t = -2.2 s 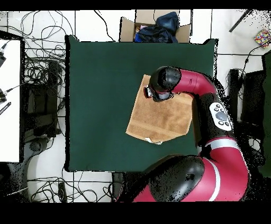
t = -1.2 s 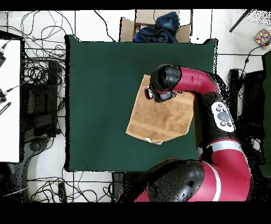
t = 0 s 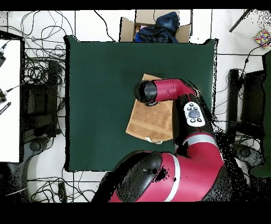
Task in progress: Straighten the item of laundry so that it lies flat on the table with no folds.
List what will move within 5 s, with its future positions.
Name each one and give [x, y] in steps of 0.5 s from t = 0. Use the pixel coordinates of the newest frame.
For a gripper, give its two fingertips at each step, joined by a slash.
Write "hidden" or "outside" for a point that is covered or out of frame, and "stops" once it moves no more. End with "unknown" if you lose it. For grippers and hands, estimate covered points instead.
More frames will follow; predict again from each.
gripper: [149, 93]/[149, 93] [149, 93]/[149, 93] [149, 93]/[155, 90] [149, 93]/[155, 90] [149, 93]/[156, 91] [150, 92]/[155, 91] [153, 90]/[154, 90] [154, 90]/[154, 90] stops

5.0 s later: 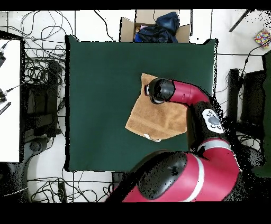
tan towel: [160, 107] [157, 106] [155, 105] [155, 105] [153, 104] [143, 102] [136, 100] stops
gripper: [152, 90]/[152, 90] [146, 88]/[146, 88] [143, 88]/[143, 88] [143, 88]/[143, 88] [141, 87]/[141, 87] [128, 88]/[128, 88] [115, 91]/[115, 91] [116, 91]/[116, 91] [114, 90]/[117, 90] [113, 90]/[120, 90] [114, 92]/[121, 92]

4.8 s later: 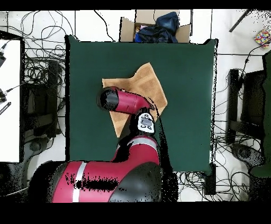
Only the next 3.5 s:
gripper: [113, 91]/[121, 91] [116, 93]/[123, 94] [121, 95]/[128, 95] [123, 97]/[131, 98] [127, 102]/[134, 102] [139, 112]/[146, 113] [147, 118]/[154, 119] [147, 118]/[154, 119]

